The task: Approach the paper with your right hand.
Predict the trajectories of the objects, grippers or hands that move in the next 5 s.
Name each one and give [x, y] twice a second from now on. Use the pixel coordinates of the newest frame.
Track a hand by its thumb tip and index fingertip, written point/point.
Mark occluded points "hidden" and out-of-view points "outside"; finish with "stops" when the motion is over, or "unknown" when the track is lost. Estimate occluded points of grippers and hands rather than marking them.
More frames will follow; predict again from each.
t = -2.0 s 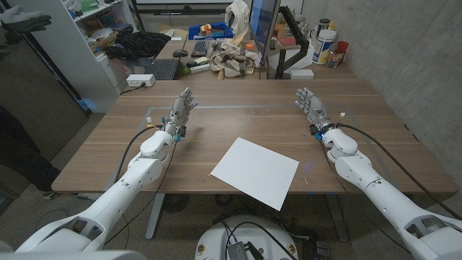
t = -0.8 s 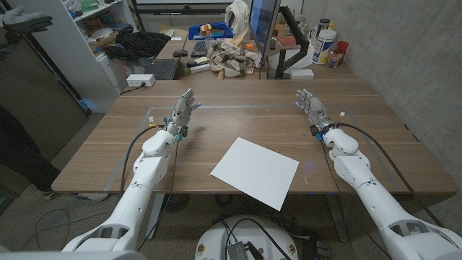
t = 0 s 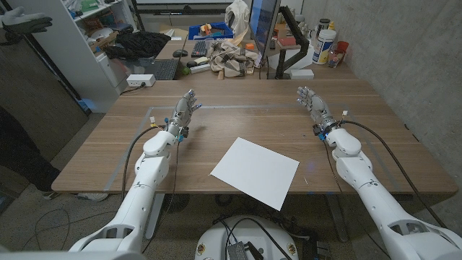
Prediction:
right robot hand: [297, 100]/[299, 88] [300, 95]/[301, 84] [302, 90]/[302, 80] [303, 85]/[302, 77] [302, 82]/[300, 74] [300, 80]/[295, 74] [297, 82]/[289, 76] [293, 85]/[283, 78] [289, 88]/[276, 81] [282, 95]/[269, 88] [274, 102]/[262, 94]

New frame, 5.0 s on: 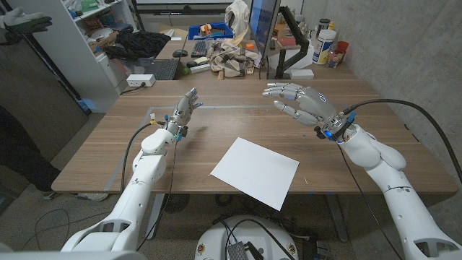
right robot hand: [274, 102]/[262, 94] [266, 109]/[255, 101] [261, 115]/[250, 107] [257, 121]/[247, 113] [254, 127]/[244, 119] [254, 132]/[244, 124] [253, 136]/[243, 129] [251, 139]/[243, 132] [250, 143]/[242, 136] [249, 146]/[241, 139] [248, 149]/[240, 143]

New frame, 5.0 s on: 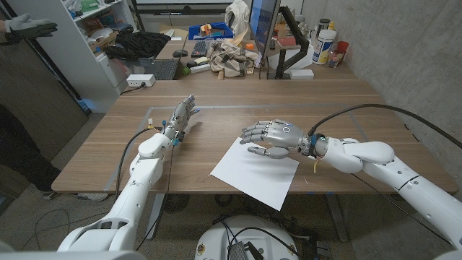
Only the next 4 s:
left robot hand: [199, 110]/[192, 95] [199, 110]/[191, 95] [198, 111]/[190, 96] [196, 111]/[188, 96] [194, 111]/[186, 96] [193, 112]/[185, 97] stops
right robot hand: [248, 149]/[240, 143] [246, 152]/[239, 147] [245, 155]/[238, 148] [244, 156]/[237, 149] [243, 157]/[236, 150] [243, 158]/[235, 151] [241, 160]/[234, 153] [240, 162]/[233, 155] [240, 164]/[233, 157]

